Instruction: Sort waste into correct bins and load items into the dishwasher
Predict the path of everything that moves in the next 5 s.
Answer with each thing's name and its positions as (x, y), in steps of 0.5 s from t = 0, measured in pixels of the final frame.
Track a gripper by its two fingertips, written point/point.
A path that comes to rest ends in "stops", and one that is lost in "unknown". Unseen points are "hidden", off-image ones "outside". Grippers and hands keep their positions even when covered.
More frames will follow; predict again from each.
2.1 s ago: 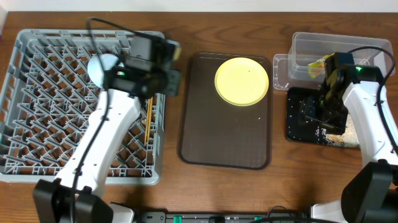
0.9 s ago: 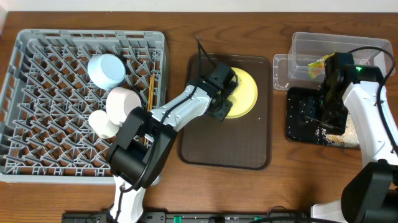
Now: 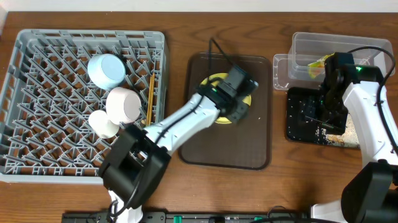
yellow plate: (225, 98) (222, 97) (220, 97) (216, 91) (196, 63) (161, 57) (155, 65) (156, 69) stops
robot's left gripper: (235, 104)/(248, 115) (239, 112)/(251, 124) (242, 117)/(244, 118) (244, 112)/(244, 112) (213, 68)/(214, 68) (163, 51)/(163, 51) (161, 58)/(161, 58) (148, 60)/(159, 56) (110, 65)/(135, 61) (110, 116)/(136, 112) (108, 129)/(140, 127)
robot's right gripper: (301, 123)/(325, 132) (301, 123)/(325, 132) (301, 123)/(325, 132) (301, 122)/(325, 131) (301, 123)/(325, 132) (301, 123)/(325, 132) (301, 123)/(325, 132) (301, 123)/(325, 132) (292, 93)/(322, 102) (294, 104)/(325, 112) (304, 111)/(339, 119)

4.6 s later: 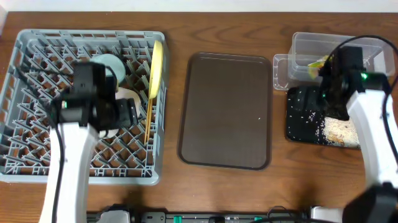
robot's left gripper: (110, 118)/(136, 113) (108, 130)/(140, 128) (107, 130)/(140, 128) (107, 130)/(140, 128) (107, 130)/(140, 128) (107, 130)/(140, 128) (107, 130)/(140, 128) (107, 130)/(140, 128) (107, 130)/(140, 128) (107, 129)/(139, 128) (111, 123)/(142, 123)
robot's right gripper: (296, 103)/(327, 111) (308, 114)/(343, 122) (311, 118)/(348, 126) (311, 137)/(348, 145) (313, 123)/(354, 124) (308, 118)/(349, 119) (295, 126)/(330, 127) stops

